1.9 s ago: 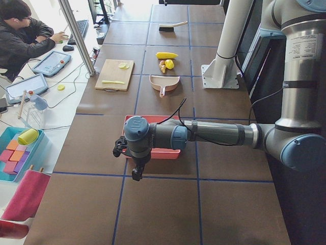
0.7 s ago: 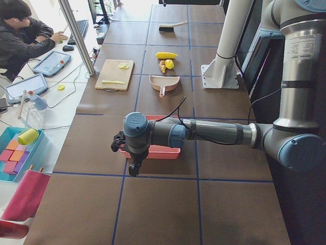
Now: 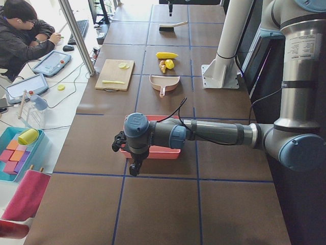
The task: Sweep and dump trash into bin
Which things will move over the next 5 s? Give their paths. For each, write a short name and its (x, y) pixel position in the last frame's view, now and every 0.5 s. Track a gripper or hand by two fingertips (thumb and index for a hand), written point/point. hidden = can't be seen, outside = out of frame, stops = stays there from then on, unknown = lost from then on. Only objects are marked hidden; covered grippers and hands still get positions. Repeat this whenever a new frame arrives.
robot's left gripper: (138, 173)/(146, 156) (138, 172)/(146, 155) (138, 171)/(146, 155) (138, 171)/(146, 155) (138, 171)/(146, 154) (134, 165)/(143, 150) (131, 141)/(142, 129) (136, 110)/(149, 104) (145, 91)/(159, 88) (156, 88)/(168, 85) (156, 87)/(169, 85)
robot's right gripper: (170, 17)/(170, 14) (174, 26)/(174, 22) (178, 29)/(177, 25) (179, 30)/(178, 27) stops

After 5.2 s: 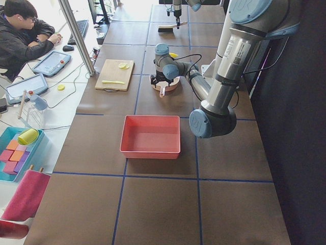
robot's left gripper: (156, 87)/(169, 86) (160, 89)/(172, 88) (158, 93)/(170, 93) (158, 95)/(169, 94) (159, 94)/(167, 94) (161, 94)/(165, 93) (158, 92)/(162, 92) (160, 92)/(164, 93) (162, 94)/(166, 94) (160, 91)/(164, 92) (160, 90)/(164, 91)

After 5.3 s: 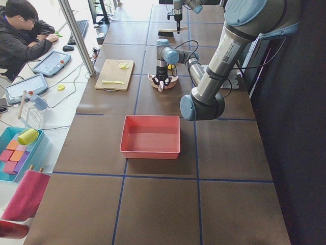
hand brush with black bristles: (171, 32) (171, 38) (171, 44) hidden hidden hidden hidden hidden (173, 65) stops
yellow corn cob: hidden hidden hidden hidden (165, 60) (165, 62) (165, 65) (165, 66) stops
yellow lumpy toy potato: (170, 66) (170, 66) (170, 66) (170, 66) (171, 67) (171, 68) (171, 70) (171, 71) (171, 73) stops
robot's right gripper: (179, 35)/(179, 34) (181, 42)/(181, 41) (180, 48)/(180, 47) (182, 54)/(182, 53) (184, 59)/(184, 57) (184, 61)/(184, 59) (185, 62)/(185, 60) (186, 63)/(186, 62) (187, 65)/(187, 63) (189, 68)/(189, 66) (189, 69)/(189, 68)

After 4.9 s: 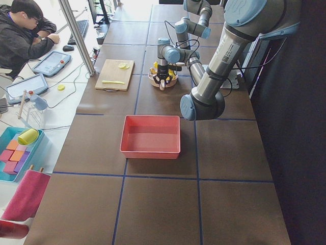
hand brush with black bristles: (174, 67) (173, 65) (170, 63) (168, 61) (166, 60) (165, 62) (166, 64) (168, 66) stops
tan ginger root: (156, 72) (155, 72) (155, 72) (155, 72) (155, 72) (155, 73) (155, 73) (156, 75) (158, 77) stops
human hand on the right: (56, 35)/(59, 37) (56, 35)/(59, 37) (56, 35)/(59, 37) (56, 35)/(59, 37) (56, 35)/(59, 37) (56, 35)/(59, 37) (54, 34)/(56, 37) (52, 33)/(54, 37) stops
robot's right gripper: (189, 70)/(189, 68) (187, 66)/(188, 65) (186, 64)/(186, 62) (182, 62)/(182, 60) (178, 62)/(178, 60) (177, 65)/(177, 63) (178, 67)/(178, 65) (180, 70)/(180, 68) (179, 73)/(179, 71) stops

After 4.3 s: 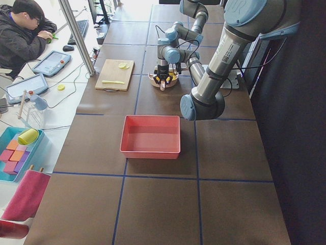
beige dustpan: (163, 81) (163, 81) (163, 81) (163, 80) (162, 79) (157, 78) (153, 76) (148, 77) (141, 81) (138, 92) (137, 106)
hand brush with black bristles: (170, 70) (169, 69) (168, 67) (166, 61) (163, 51) (161, 47) (159, 43) (158, 40) (160, 39) stops
yellow corn cob: (165, 73) (165, 74) (165, 74) (165, 73) (165, 72) (160, 71) (155, 71) (150, 71) (143, 76) (141, 87) (140, 101)
tan ginger root: (159, 78) (159, 78) (159, 78) (160, 79) (159, 79) (155, 78) (150, 77) (144, 78) (138, 83) (134, 93) (131, 107)
robot's left gripper: (161, 89)/(165, 89) (161, 89)/(165, 89) (161, 89)/(165, 90) (160, 89)/(164, 89) (162, 90)/(165, 90) (161, 86)/(165, 86) (157, 85)/(161, 85) (152, 88)/(156, 87) (147, 92)/(151, 91) (142, 107)/(147, 106) (139, 127)/(144, 126)
robot's right gripper: (180, 74)/(180, 72) (180, 74)/(180, 72) (180, 72)/(180, 70) (179, 65)/(179, 64) (174, 54)/(174, 52) (169, 47)/(169, 46) (166, 46)/(166, 44) (168, 43)/(168, 41) stops

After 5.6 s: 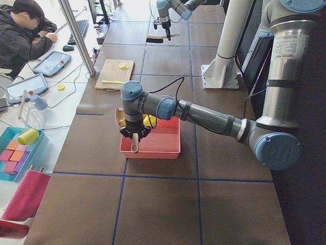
beige dustpan: (135, 122) (139, 128) (142, 134) (143, 140) (142, 132) (141, 124) (145, 113) (154, 101) (164, 88) (165, 85) (165, 84)
yellow corn cob: (140, 117) (145, 121) (148, 124) (146, 127) stops
tan ginger root: (127, 122) (132, 126) (134, 128) hidden hidden hidden (145, 136) stops
yellow lumpy toy potato: (149, 120) (152, 126) (154, 130) (155, 130) (161, 131) (166, 131) (170, 132) stops
robot's left gripper: (134, 141)/(140, 141) (134, 148)/(140, 148) (132, 148)/(138, 149) (129, 150)/(135, 151) (128, 150)/(134, 151) (132, 142)/(138, 143) (136, 124)/(141, 125) (148, 106)/(153, 106) (160, 98)/(165, 98) (168, 94)/(173, 94) (167, 93)/(171, 92)

